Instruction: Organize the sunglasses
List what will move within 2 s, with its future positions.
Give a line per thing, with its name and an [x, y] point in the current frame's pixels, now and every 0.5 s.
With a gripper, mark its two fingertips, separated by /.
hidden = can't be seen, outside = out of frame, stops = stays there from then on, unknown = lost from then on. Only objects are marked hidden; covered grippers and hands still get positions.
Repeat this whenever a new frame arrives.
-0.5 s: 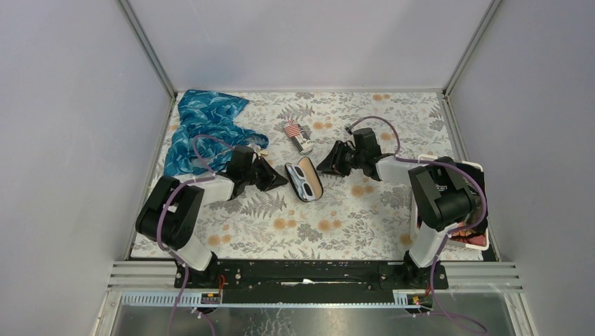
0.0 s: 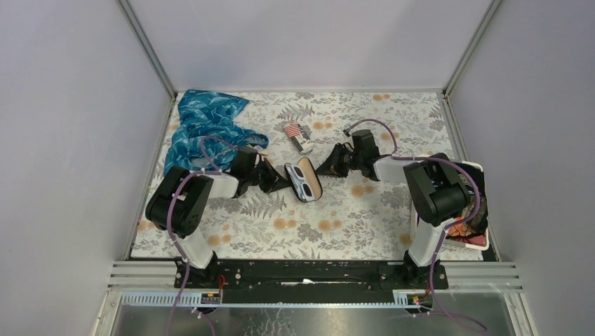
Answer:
black glasses case: [304, 179] [303, 178] [314, 174] [318, 173] [319, 173]
robot's left gripper: [291, 182]/[291, 182] [298, 186]/[298, 186] [305, 181]/[305, 181] [304, 174]/[304, 174] [288, 164]/[290, 163]
robot's right gripper: [316, 171]/[317, 172] [311, 169]/[312, 169] [298, 177]/[298, 177] [304, 177]/[310, 178] [330, 162]/[352, 163]

